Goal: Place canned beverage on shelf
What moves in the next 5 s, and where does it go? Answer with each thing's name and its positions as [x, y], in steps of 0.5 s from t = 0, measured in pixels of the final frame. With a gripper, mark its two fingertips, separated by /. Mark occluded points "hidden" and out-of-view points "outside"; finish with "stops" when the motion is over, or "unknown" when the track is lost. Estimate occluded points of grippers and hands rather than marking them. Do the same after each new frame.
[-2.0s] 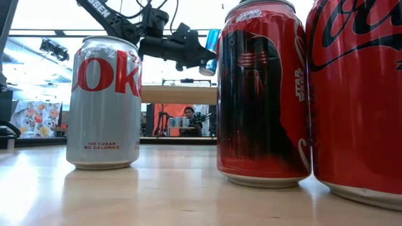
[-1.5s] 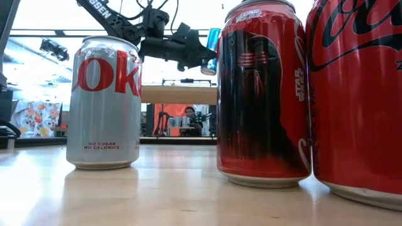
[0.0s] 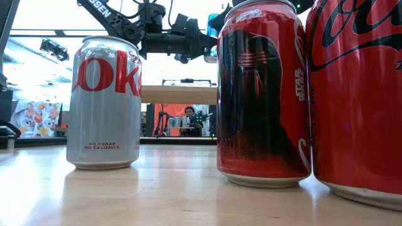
slim blue and silver can: [213, 38] [213, 39] [213, 40] [212, 46] [209, 55] [206, 63] [206, 66] [206, 69] stops
robot's left gripper: [214, 48]/[219, 41] [214, 48]/[219, 41] [213, 47]/[219, 40] [198, 46]/[207, 38] [199, 39]/[207, 33] [182, 40]/[190, 30] [178, 51]/[188, 42] [191, 72]/[201, 68] [198, 79]/[209, 75] [201, 81]/[210, 78] [203, 81]/[209, 79]
robot's right gripper: [209, 19]/[213, 29] [208, 19]/[212, 26] [209, 21]/[212, 29] [209, 22]/[213, 28] [199, 36]/[205, 41] [198, 51]/[204, 54] [197, 53]/[204, 56] stops

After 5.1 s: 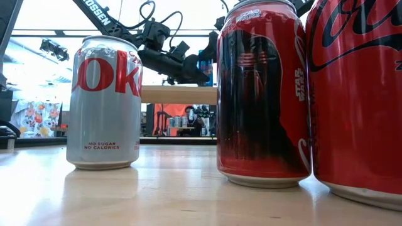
slim blue and silver can: [206, 70] [206, 71] [206, 71] [206, 70] [207, 70] [209, 72] [210, 74] [213, 76] stops
robot's left gripper: [203, 82]/[209, 80] [203, 82]/[209, 80] [203, 82]/[209, 80] [203, 81]/[210, 79] [205, 83]/[212, 81] [206, 80]/[213, 78] [208, 88]/[215, 85] stops
robot's right gripper: [198, 54]/[205, 58] [198, 56]/[206, 61] [200, 52]/[210, 56] [205, 36]/[214, 41] [206, 23]/[215, 29] [204, 18]/[213, 24] outside/[221, 6] outside/[221, 8] [214, 2]/[222, 10] stops

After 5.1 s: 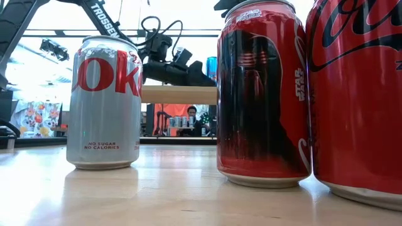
robot's left gripper: [208, 86]/[216, 83] [203, 82]/[212, 79] [193, 73]/[201, 69] [198, 66]/[199, 57] [204, 45]/[198, 22] [234, 34]/[227, 0] [255, 44]/[256, 18] [259, 66]/[263, 41] [252, 80]/[255, 65] [251, 78]/[254, 68] [237, 36]/[238, 23]
robot's right gripper: [214, 4]/[222, 12] [213, 1]/[221, 10] [221, 4]/[223, 17] [238, 9]/[235, 23] [249, 34]/[252, 41] [270, 24]/[273, 33] [278, 11]/[281, 24] stops

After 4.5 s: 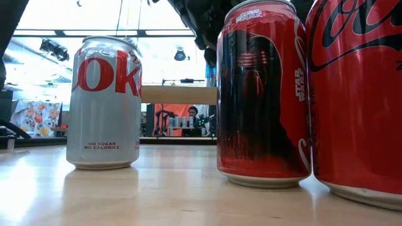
light blue and white can: hidden hidden [222, 52] [220, 49] [216, 59] [217, 64] [218, 64] stops
robot's left gripper: [251, 78]/[254, 68] [237, 36]/[238, 23] [219, 38]/[222, 29] [220, 30]/[224, 21] [218, 50]/[222, 45] [216, 57]/[219, 50] [221, 55]/[224, 47] [222, 55]/[224, 47] [221, 59]/[223, 52] [222, 57]/[224, 50] [222, 56]/[224, 50]
robot's right gripper: [277, 11]/[280, 23] [277, 11]/[280, 24] [276, 9]/[279, 22] [273, 9]/[277, 20] [273, 8]/[276, 20] [272, 7]/[276, 19] [272, 6]/[276, 18] stops

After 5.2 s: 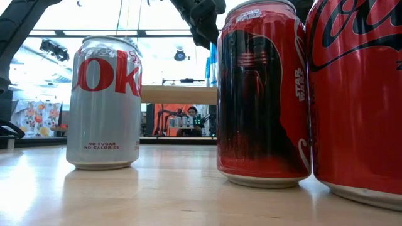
robot's left gripper: [221, 55]/[224, 48] [220, 53]/[222, 47] [214, 28]/[216, 20] [197, 8]/outside outside outside [146, 1]/outside [145, 2]/outside [143, 15]/outside [149, 18]/outside [150, 29]/outside
robot's right gripper: [272, 3]/[275, 17] [272, 3]/[275, 17] [271, 3]/[275, 16] [271, 2]/[275, 16] outside/[273, 12] outside/[271, 6] outside/[270, 4] outside/[270, 4] outside/[269, 3] stops

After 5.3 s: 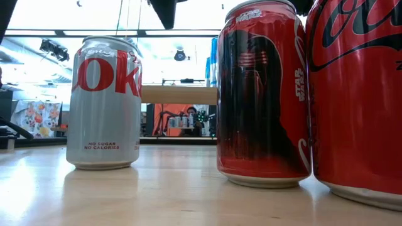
robot's left gripper: [170, 30]/[156, 2] [219, 18]/outside [241, 7]/outside [238, 16]/outside [244, 12]/outside [245, 7]/outside [247, 11]/outside [245, 8]/outside [244, 10]/outside [244, 13]/outside [244, 12]/outside

